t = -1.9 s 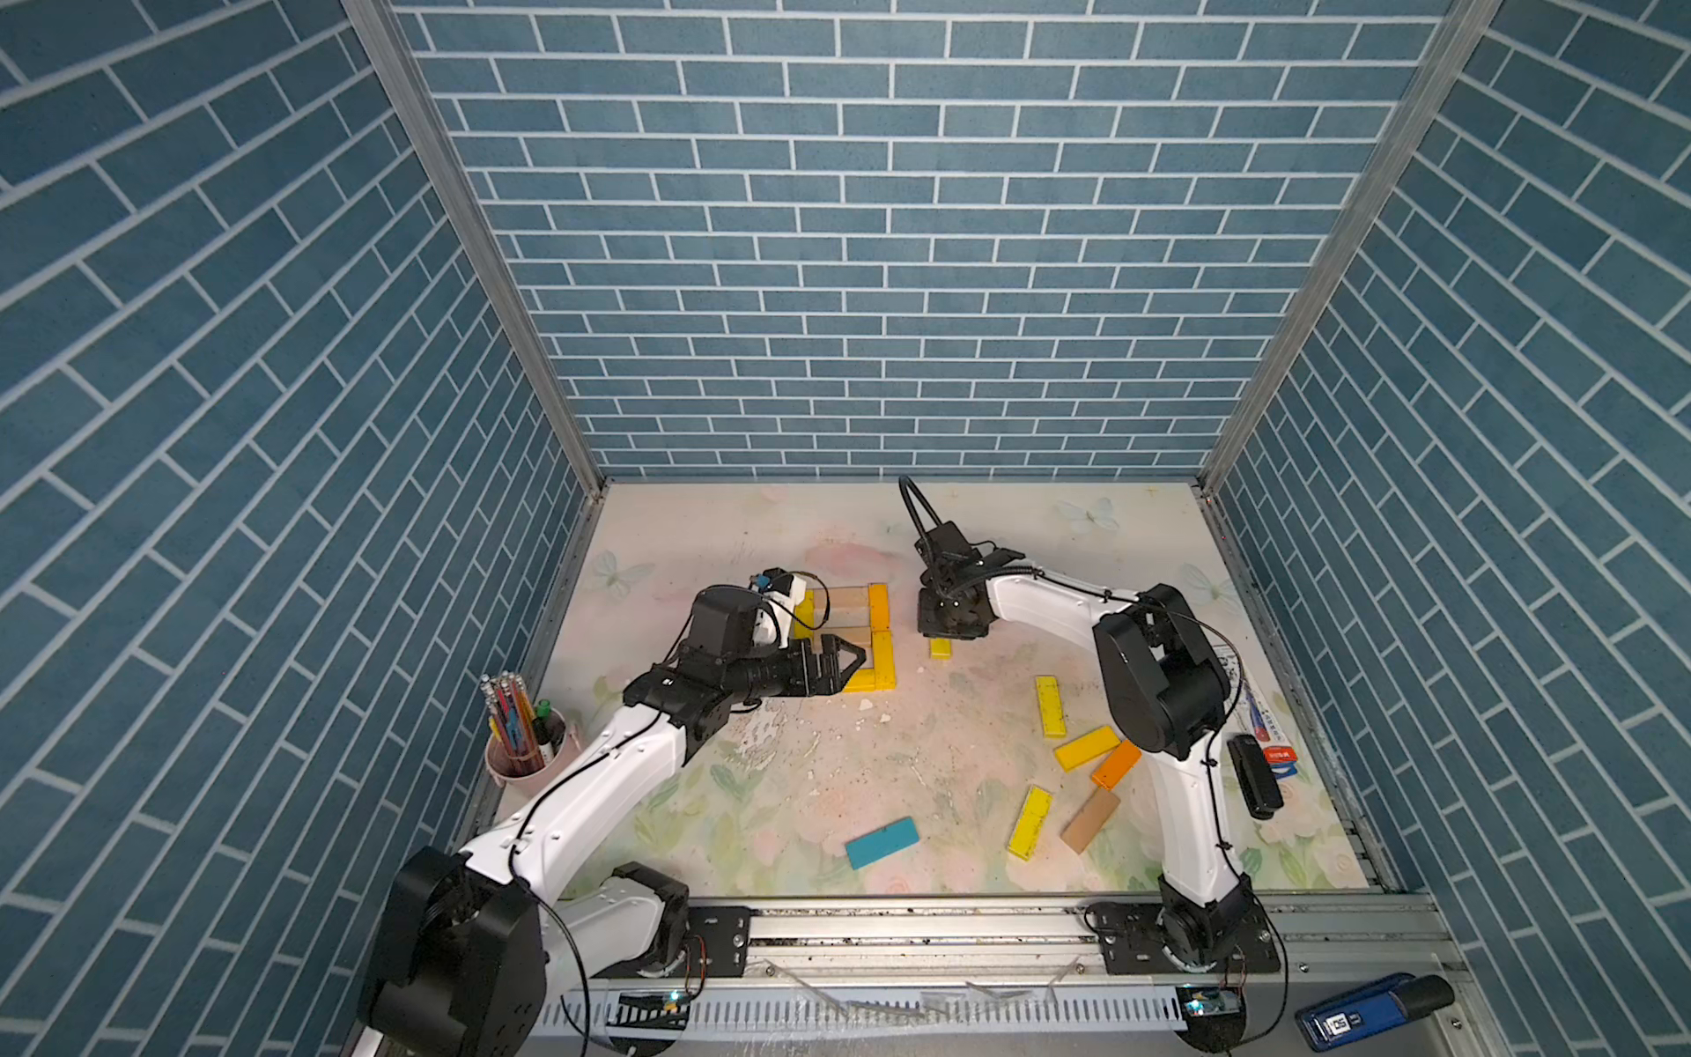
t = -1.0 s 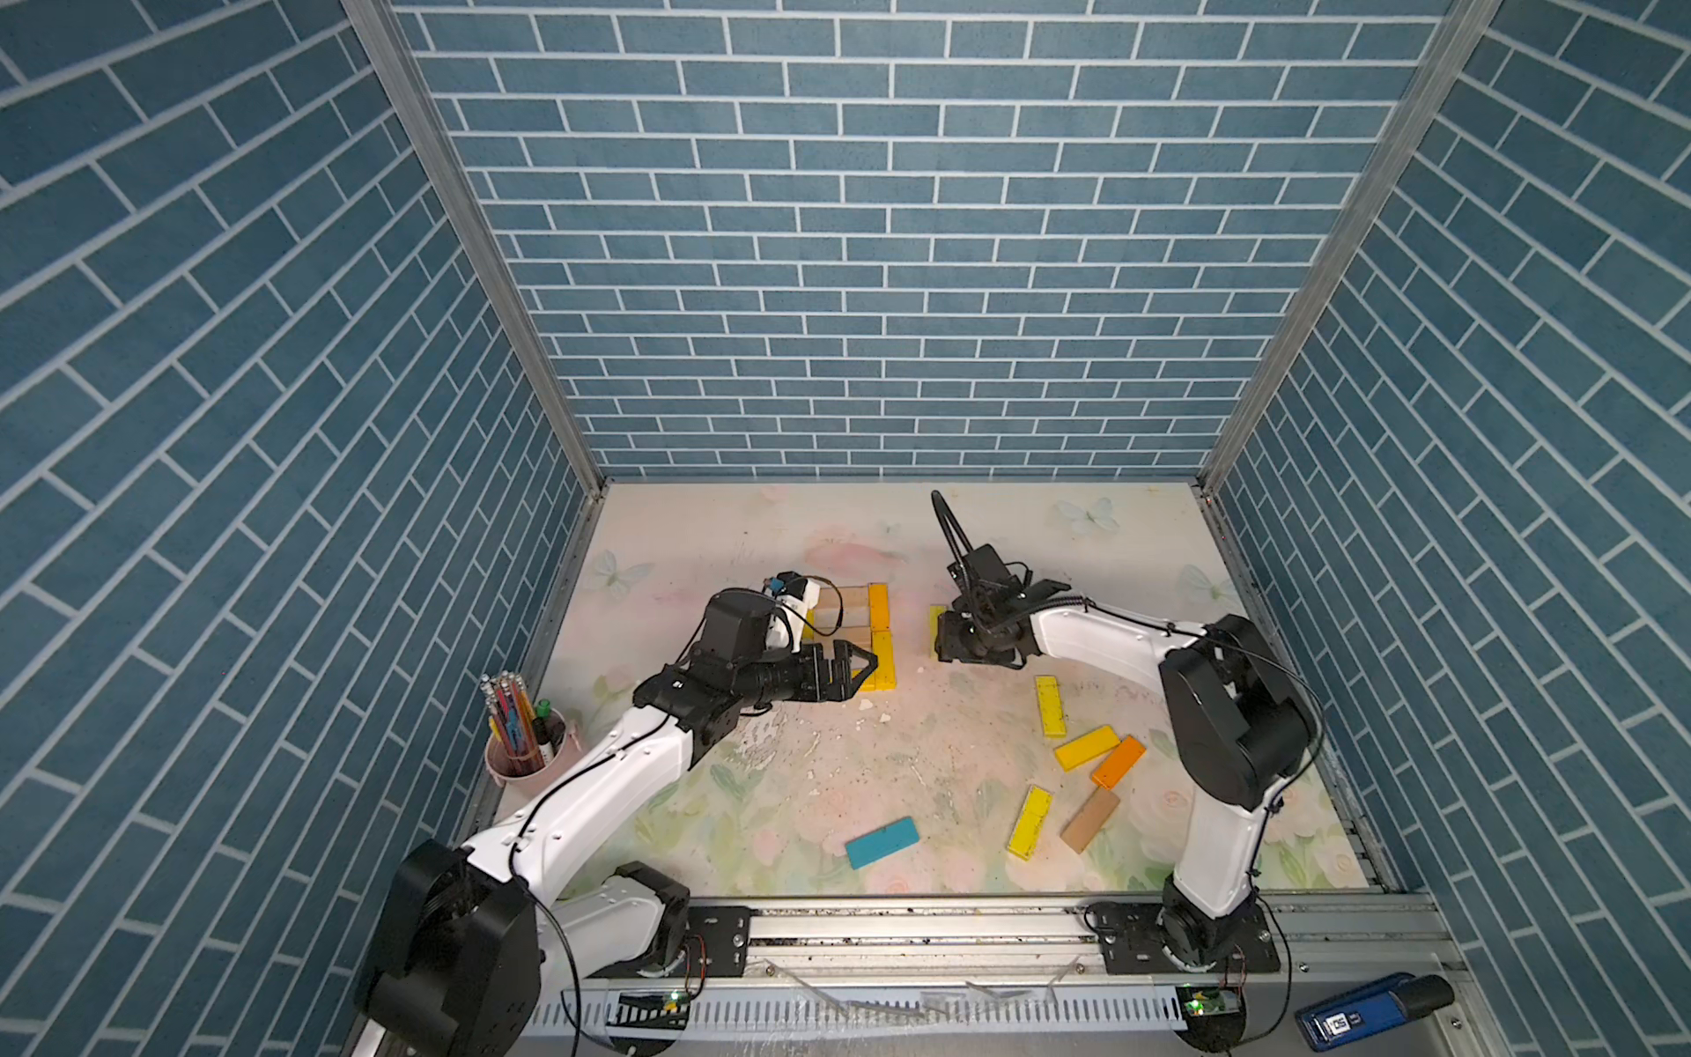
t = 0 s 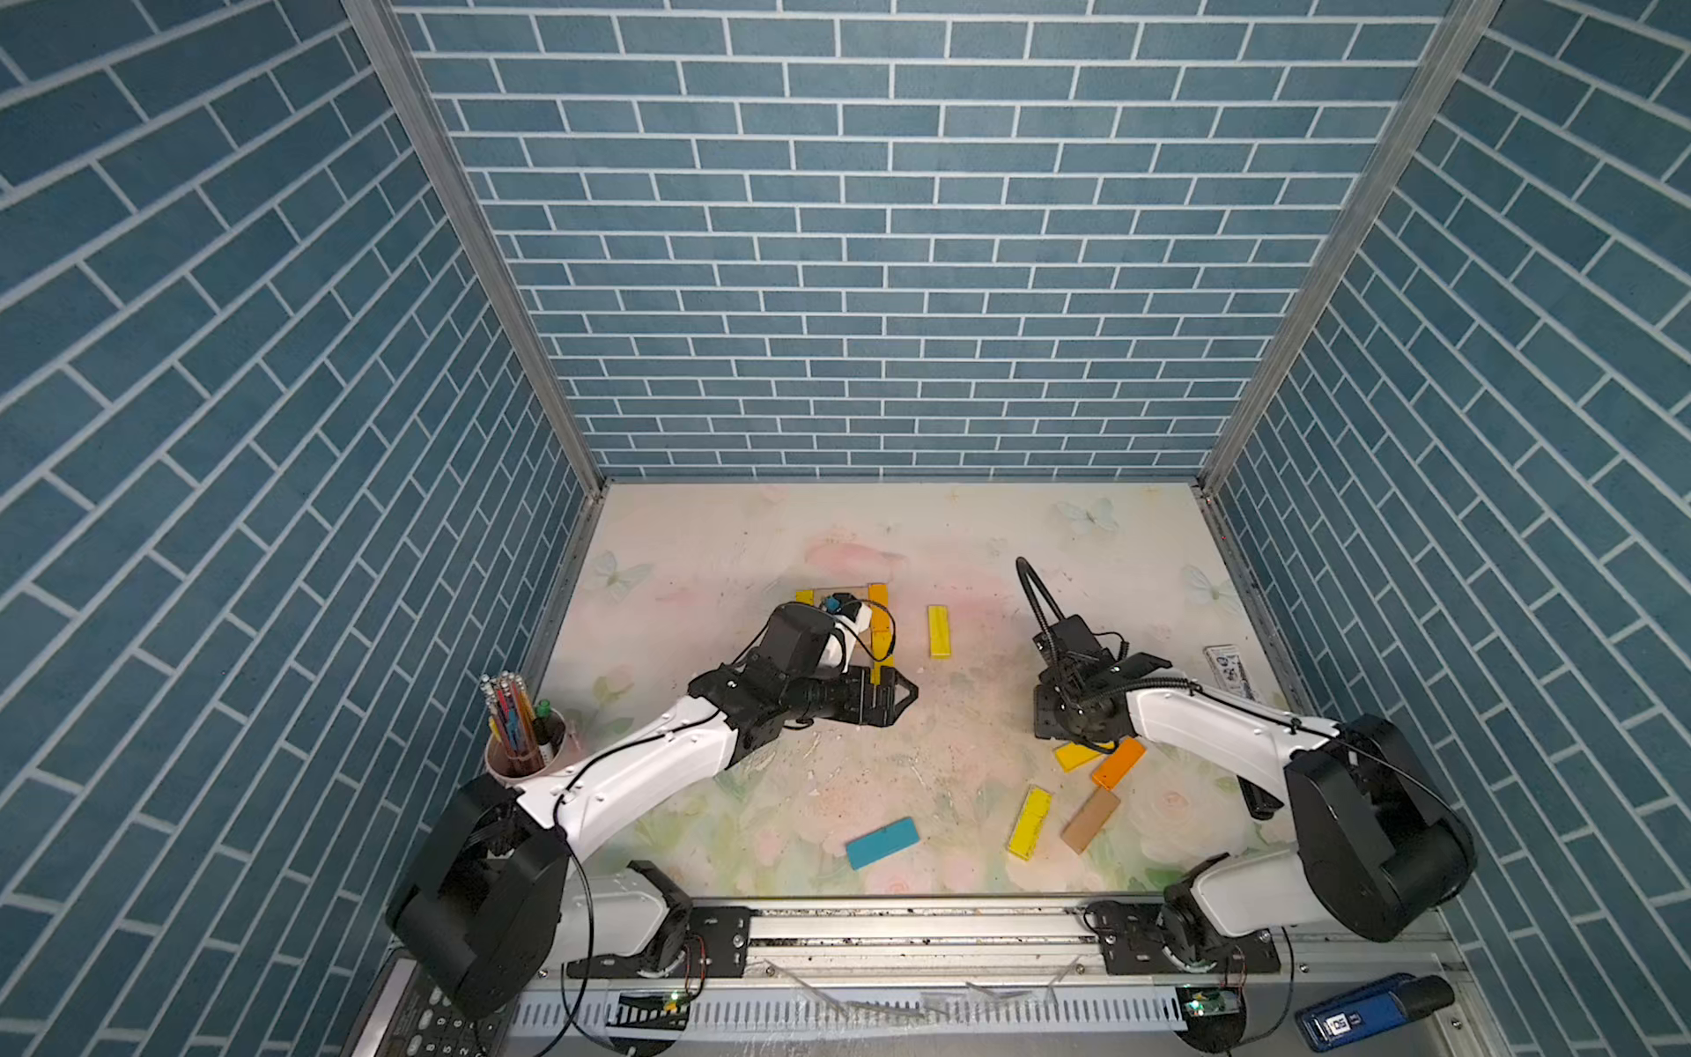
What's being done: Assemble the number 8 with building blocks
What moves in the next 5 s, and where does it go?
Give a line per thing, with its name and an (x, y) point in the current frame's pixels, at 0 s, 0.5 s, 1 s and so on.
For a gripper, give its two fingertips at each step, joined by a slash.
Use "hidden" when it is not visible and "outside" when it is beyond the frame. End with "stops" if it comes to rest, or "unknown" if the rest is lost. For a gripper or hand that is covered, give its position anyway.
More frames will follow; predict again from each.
yellow block: hidden (1041, 690) (999, 629) (990, 632) (986, 634) (988, 634) (990, 630) (987, 623) stops
robot's right gripper: (1040, 720)/(1073, 722) (1026, 689)/(1045, 689) (986, 626)/(1002, 625) (974, 628)/(991, 626) (963, 638)/(987, 634) (989, 655)/(1017, 650) (999, 645)/(1026, 643) (987, 636)/(1014, 632) (985, 633)/(1011, 624) stops

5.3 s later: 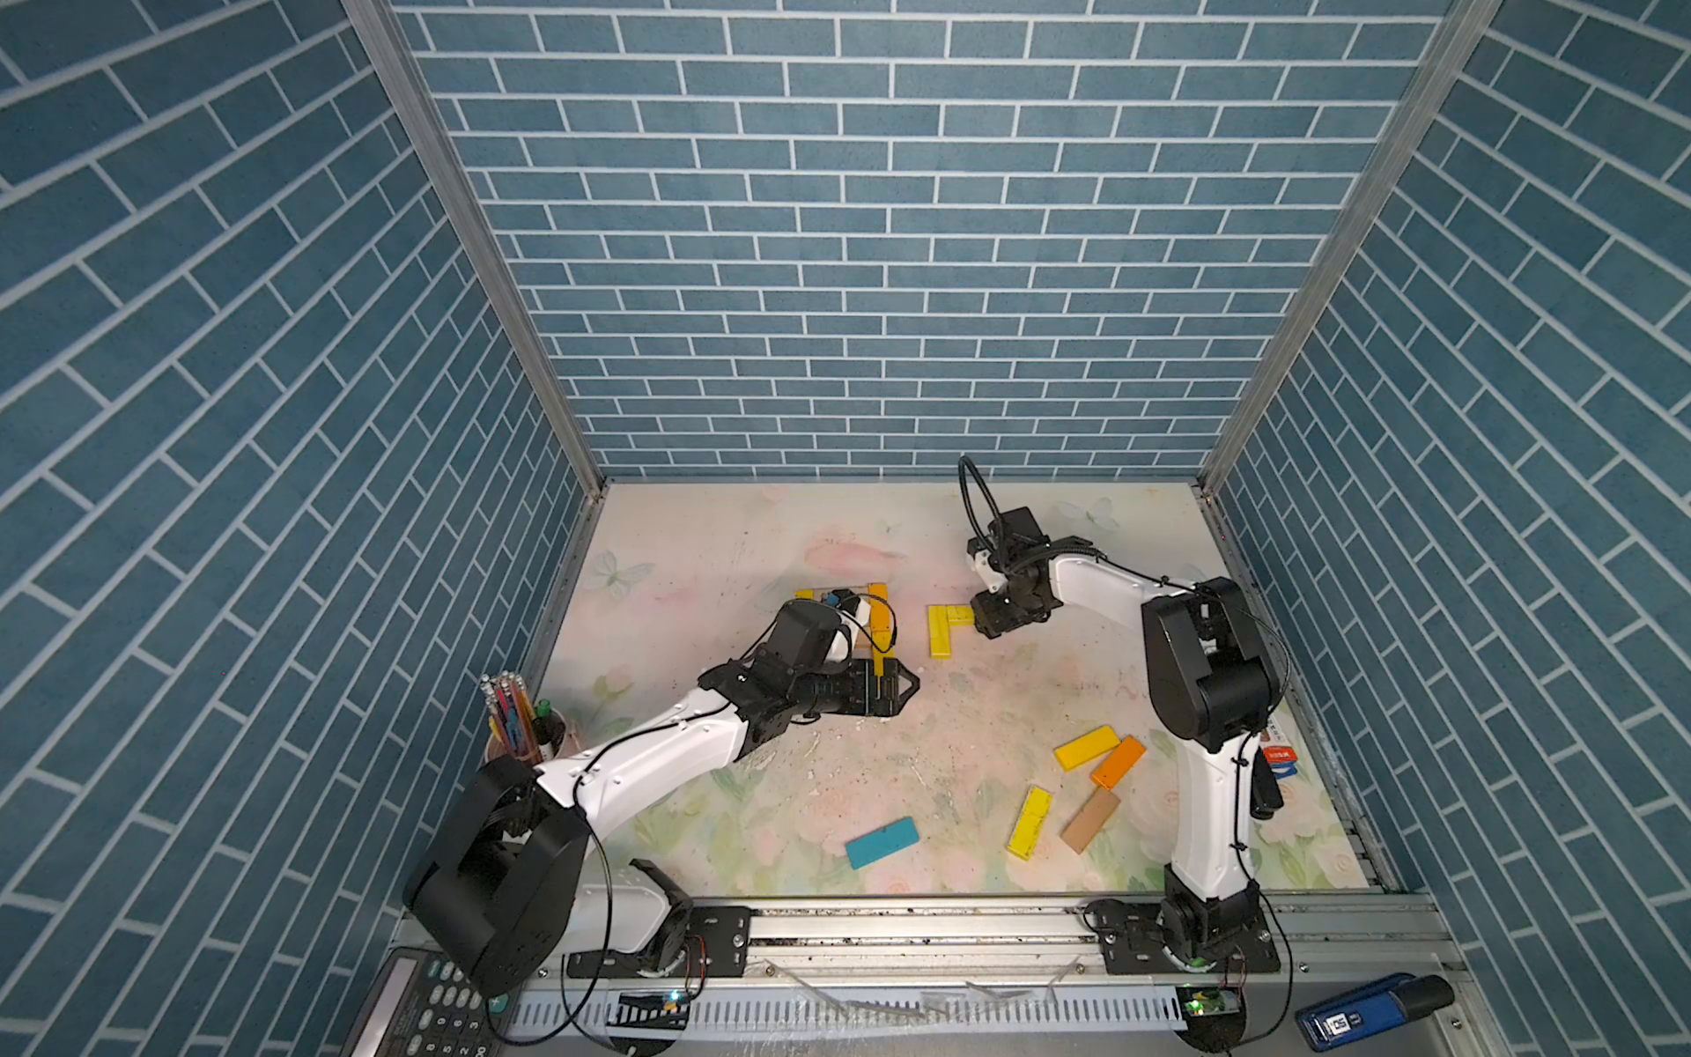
teal block: (883, 843) (883, 843) (883, 843) (883, 843) hidden hidden hidden hidden (970, 711) stops
robot's left gripper: (865, 683)/(919, 684) (862, 685)/(917, 687) (836, 724)/(895, 733) (829, 798)/(887, 831) (843, 851)/(890, 874) (861, 843)/(900, 852) (891, 792)/(929, 799) (923, 735)/(959, 742) (943, 696)/(977, 706) (922, 687)/(963, 698) (834, 713)/(899, 722)
robot's right gripper: (976, 628)/(1001, 616) (977, 632)/(1006, 619) (984, 680)/(1017, 671) (973, 728)/(1005, 720) (983, 725)/(1015, 718) (992, 731)/(1024, 725) (1012, 730)/(1045, 727) (1027, 729)/(1058, 727) (1029, 730)/(1061, 729) (991, 731)/(1033, 724) (954, 707)/(1013, 698)

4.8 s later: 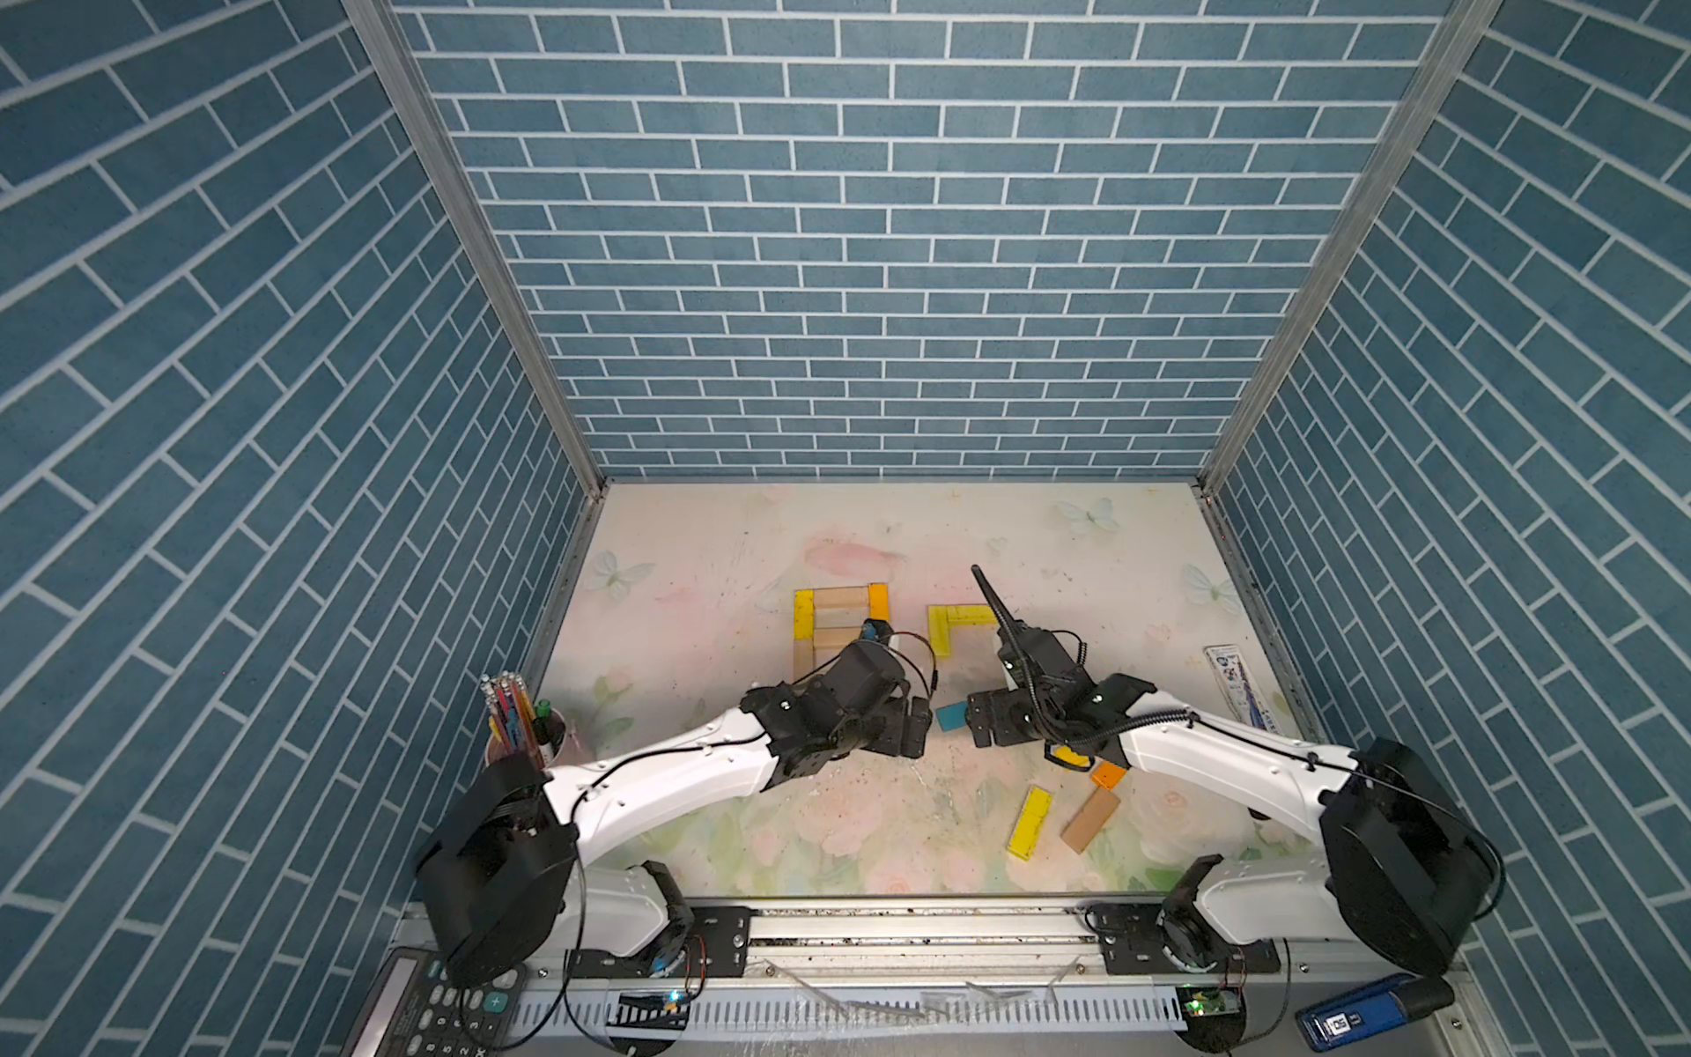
teal block: (970, 711) (970, 711) hidden hidden hidden hidden (986, 661) stops
robot's left gripper: (867, 706)/(930, 718) (822, 728)/(886, 743) (821, 738)/(884, 752) (824, 738)/(887, 752) (827, 736)/(889, 751) stops
robot's right gripper: (968, 716)/(1025, 706) (943, 704)/(1002, 694) (937, 716)/(996, 703) (939, 716)/(995, 705) (968, 689)/(1024, 687) (968, 659)/(1022, 660) (963, 657)/(1020, 660) (961, 656)/(1019, 657) (978, 679)/(1033, 668) stops

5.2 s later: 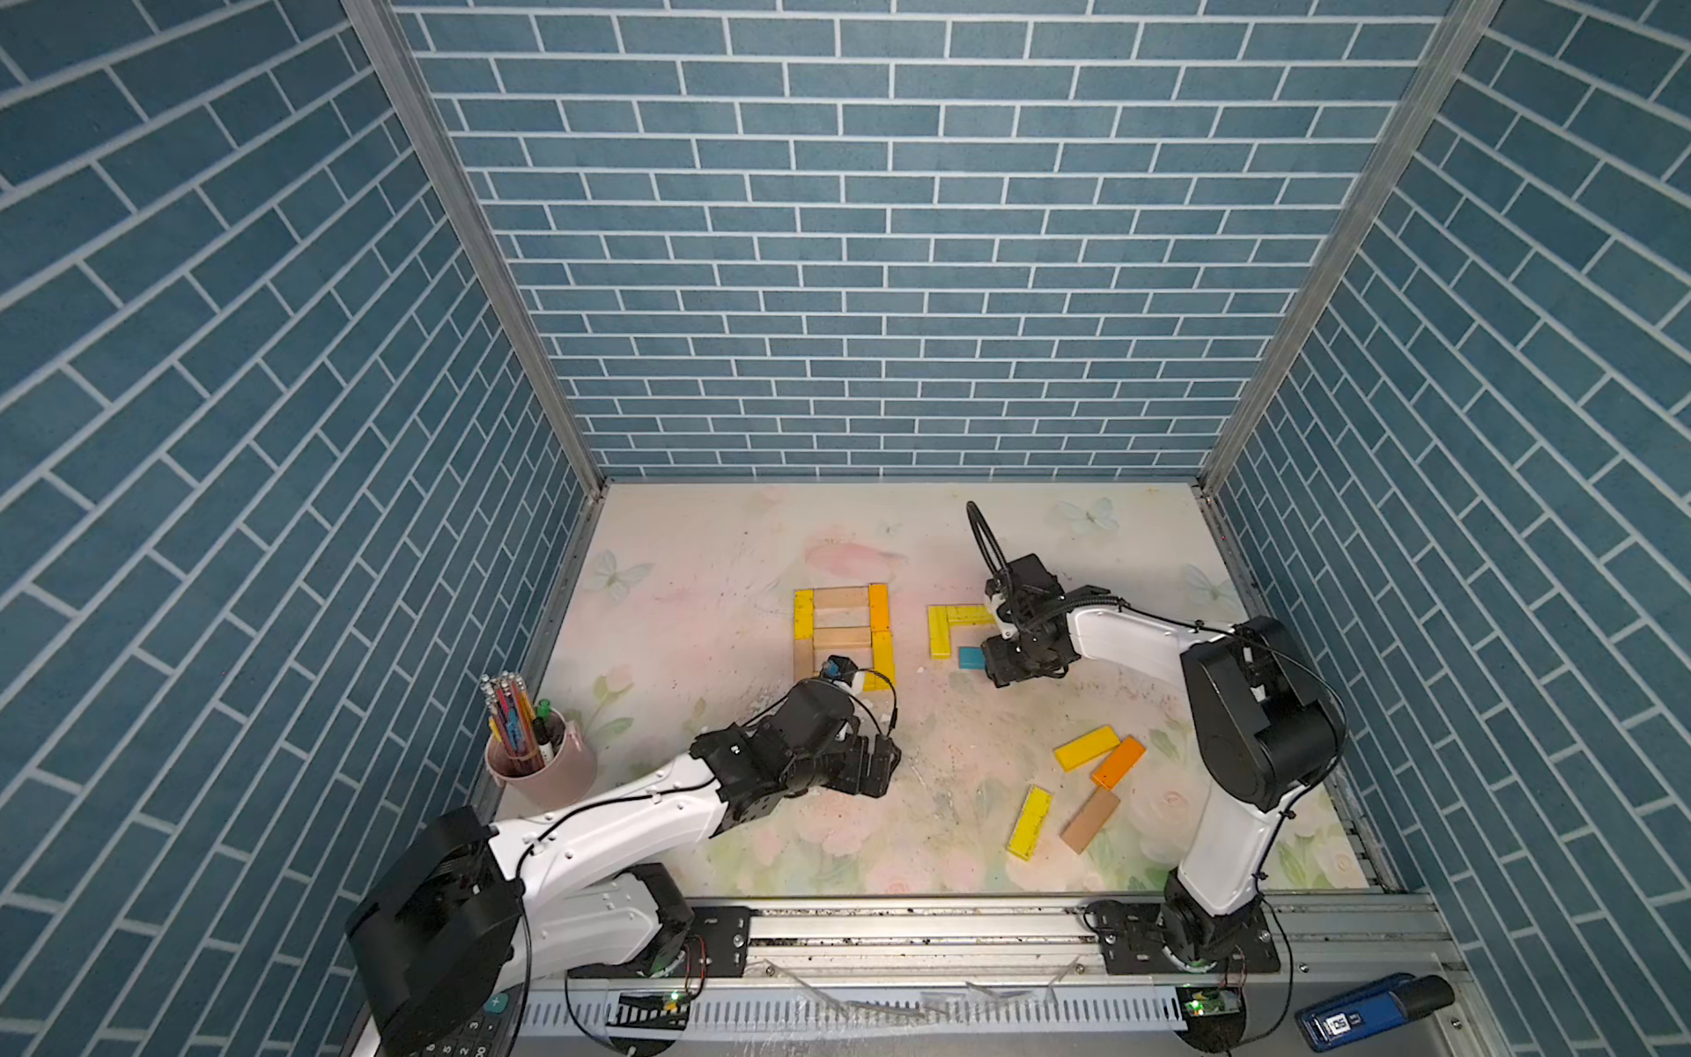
robot's right gripper: (989, 673)/(1019, 664) (985, 670)/(1015, 658) (984, 666)/(1012, 654) (989, 678)/(1024, 665) (992, 634)/(1031, 641) (983, 627)/(1022, 637) (980, 632)/(1017, 642) stops

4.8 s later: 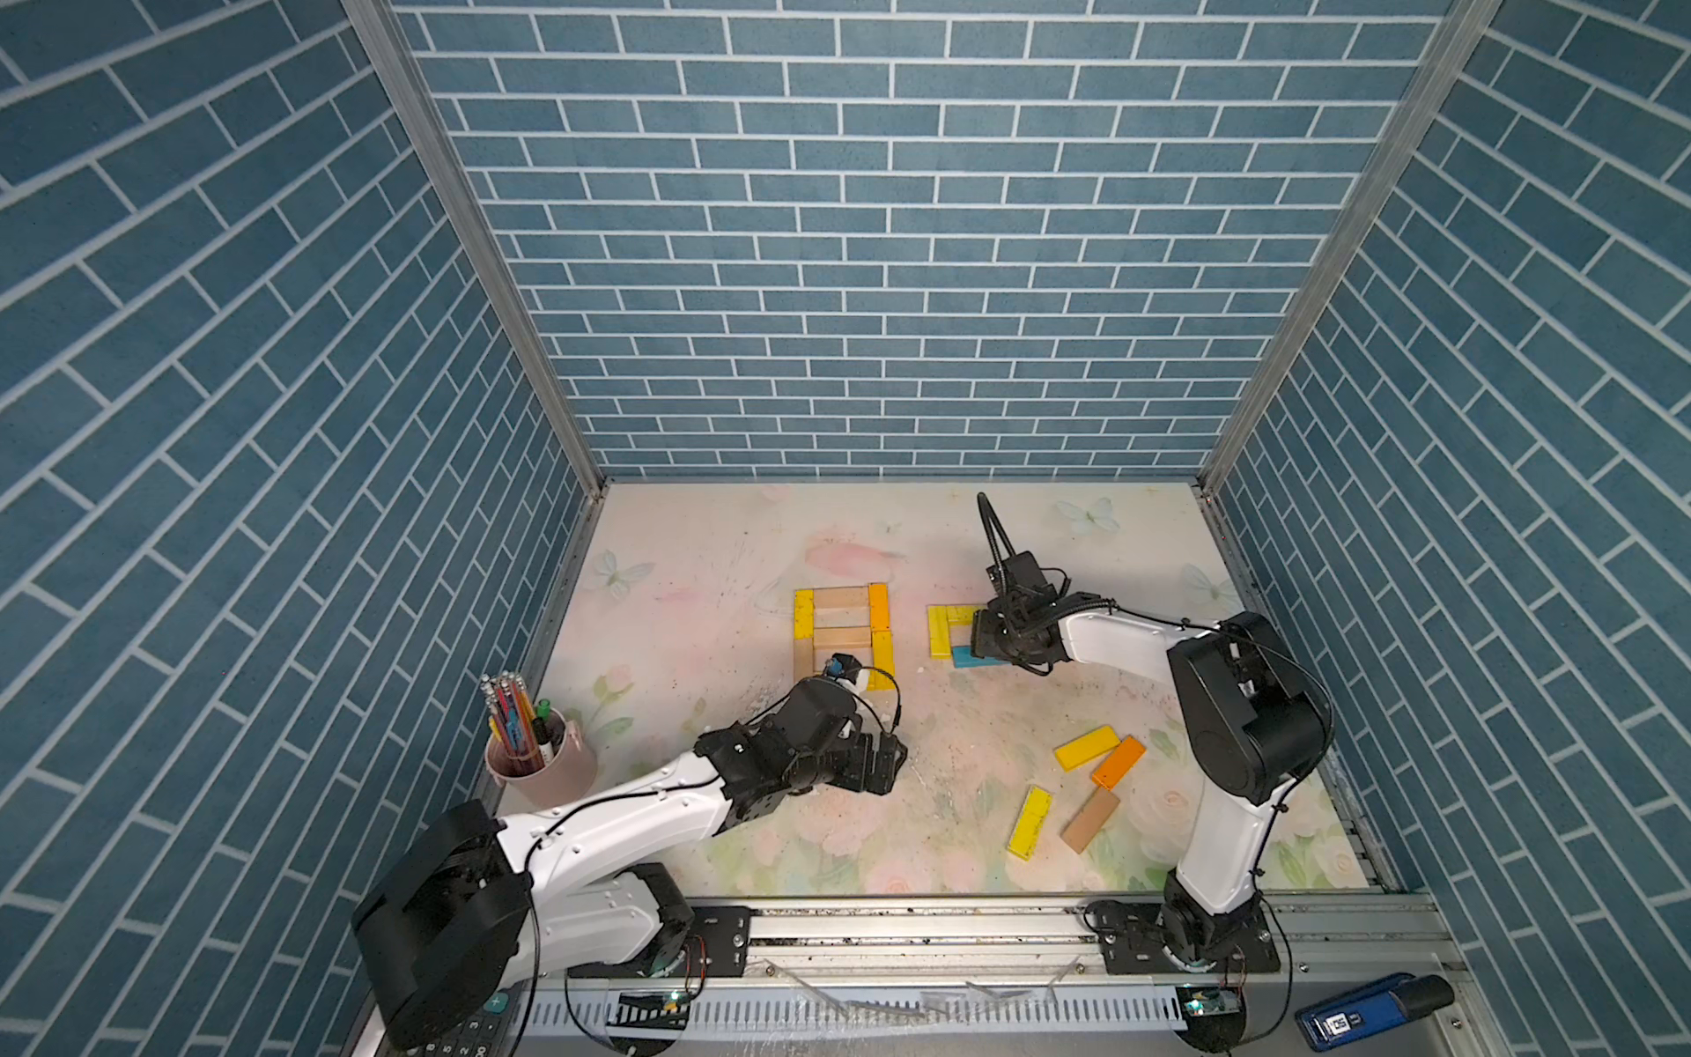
robot's left gripper: (845, 740)/(905, 754) (845, 740)/(905, 754) (845, 739)/(906, 753) (844, 732)/(904, 746) (840, 730)/(901, 744) (835, 724)/(895, 734) (832, 729)/(893, 737) (831, 731)/(892, 739) (832, 732)/(892, 740) (837, 736)/(896, 748) (899, 752)/(959, 778)
robot's right gripper: (971, 640)/(1006, 645) (977, 642)/(1014, 654) (983, 652)/(1019, 666) (987, 676)/(1035, 677) (984, 694)/(1033, 686) (976, 684)/(1023, 674) (972, 676)/(1015, 668) (969, 673)/(1010, 666) (969, 674)/(1007, 668) (976, 689)/(1016, 684) (1007, 719)/(1049, 719)

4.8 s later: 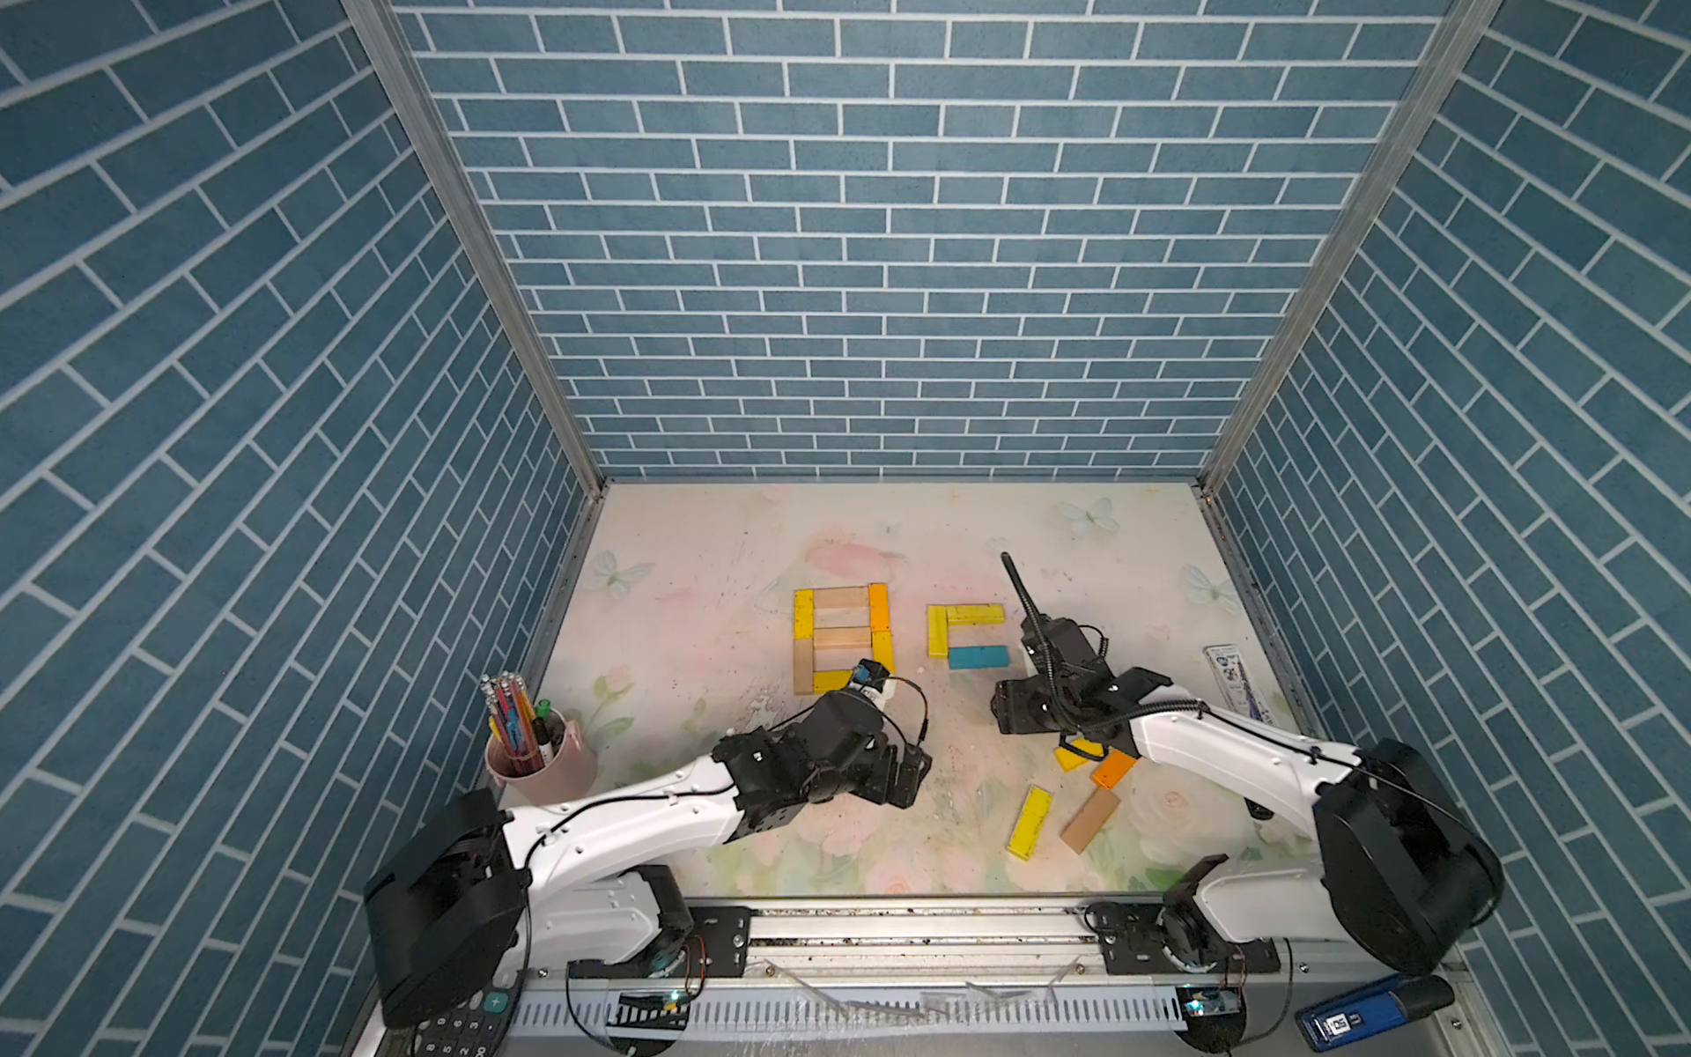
robot's left gripper: (869, 743)/(930, 764) (940, 774)/(996, 803) (975, 804)/(1020, 832) (999, 817)/(1039, 845) (999, 822)/(1023, 837) (934, 770)/(956, 775) (922, 737)/(943, 738) (931, 723)/(952, 722) (933, 710)/(953, 708) stops
robot's right gripper: (994, 705)/(1035, 703) (1024, 729)/(1065, 730) (1059, 747)/(1102, 755) (1077, 760)/(1124, 770) (1079, 757)/(1127, 769) (1069, 759)/(1116, 770) (1049, 746)/(1094, 755) (1047, 743)/(1091, 752) stops

